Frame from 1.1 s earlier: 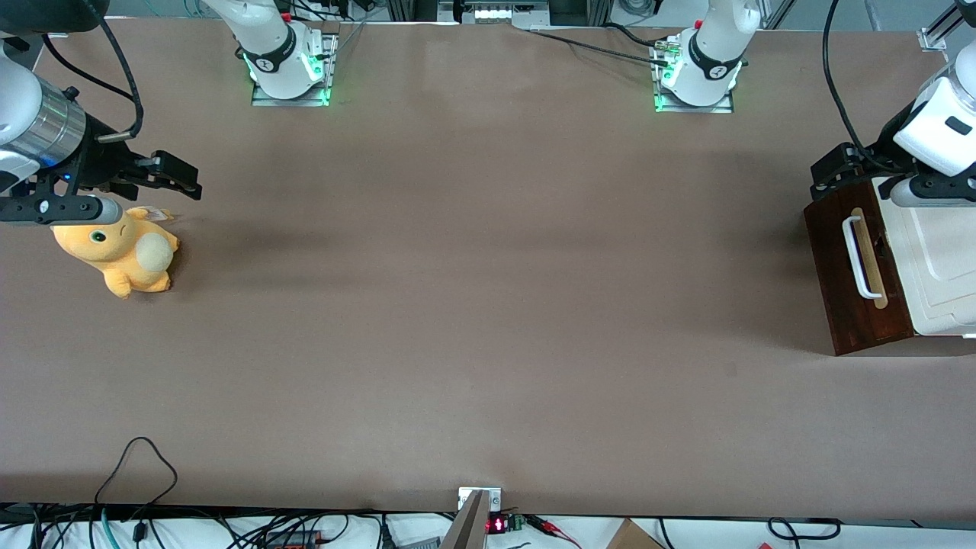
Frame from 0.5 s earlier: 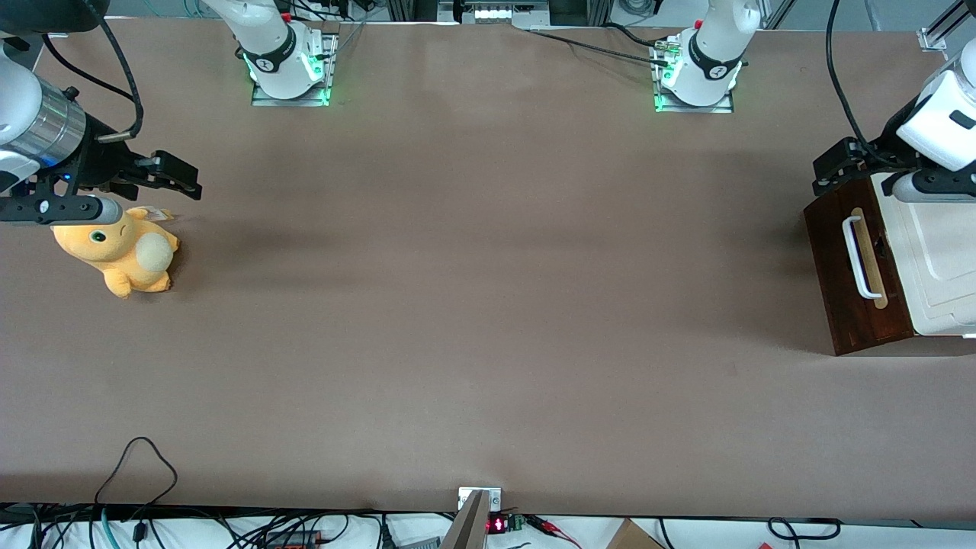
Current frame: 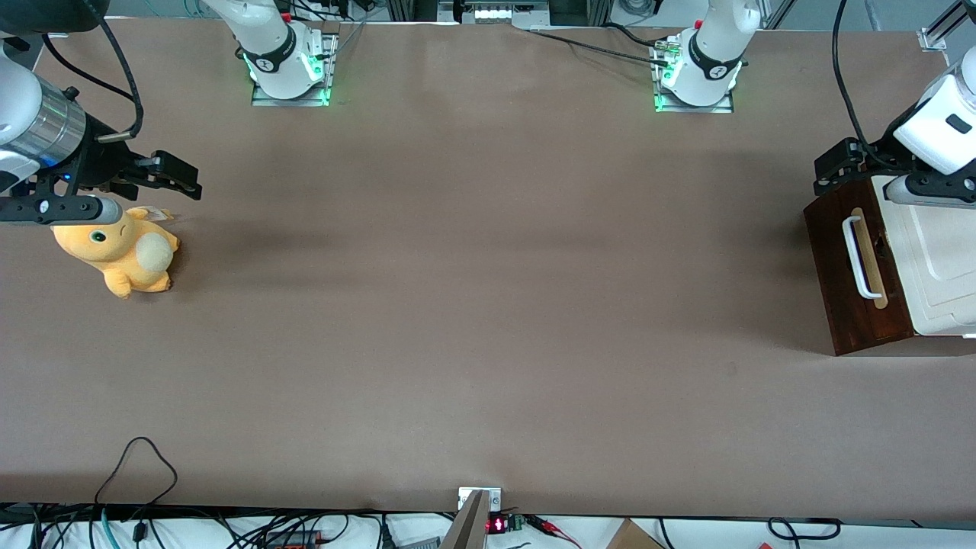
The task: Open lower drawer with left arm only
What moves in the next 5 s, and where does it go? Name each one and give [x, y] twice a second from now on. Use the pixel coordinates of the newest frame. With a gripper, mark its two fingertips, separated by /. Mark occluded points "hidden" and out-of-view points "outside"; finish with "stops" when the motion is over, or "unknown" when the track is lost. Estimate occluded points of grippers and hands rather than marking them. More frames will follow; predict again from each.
gripper: [817, 191]/[882, 195] [812, 193]/[876, 187] [763, 215]/[821, 195] [768, 223]/[816, 207] [772, 226]/[819, 211] [785, 235]/[828, 220] [819, 244]/[855, 231] [838, 246]/[869, 236] [851, 251]/[876, 243] stops

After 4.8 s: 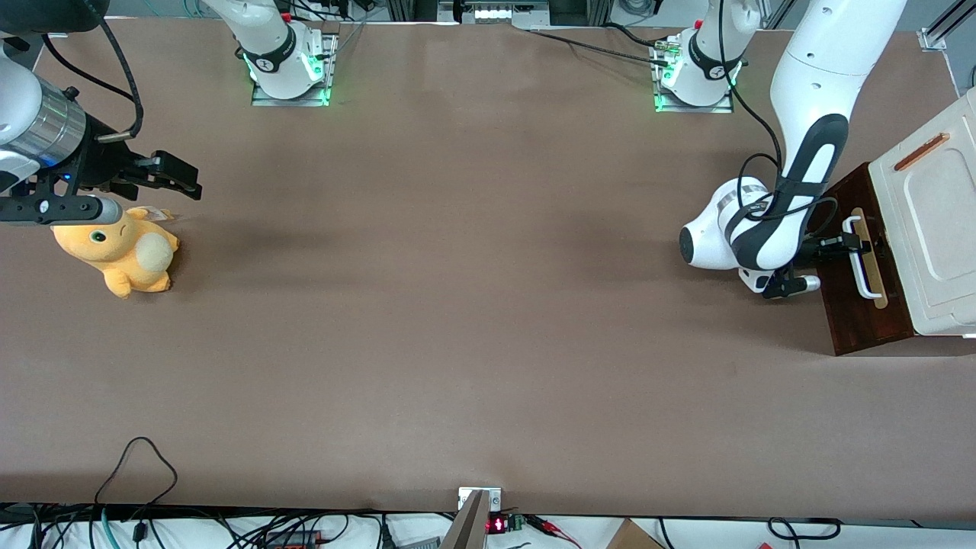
dark wooden drawer with white handle: [898, 258] [898, 258] [898, 258] [896, 258] [875, 259] [858, 260] [844, 261] stops
gripper: [854, 251]/[870, 246] [856, 253]/[872, 248] [860, 252]/[871, 249] [862, 252]/[869, 250] [843, 255]/[851, 253] [803, 258]/[810, 255] [800, 258]/[807, 256] [789, 258]/[801, 254] [733, 255]/[773, 238] [721, 231]/[775, 209] [762, 200]/[824, 185]

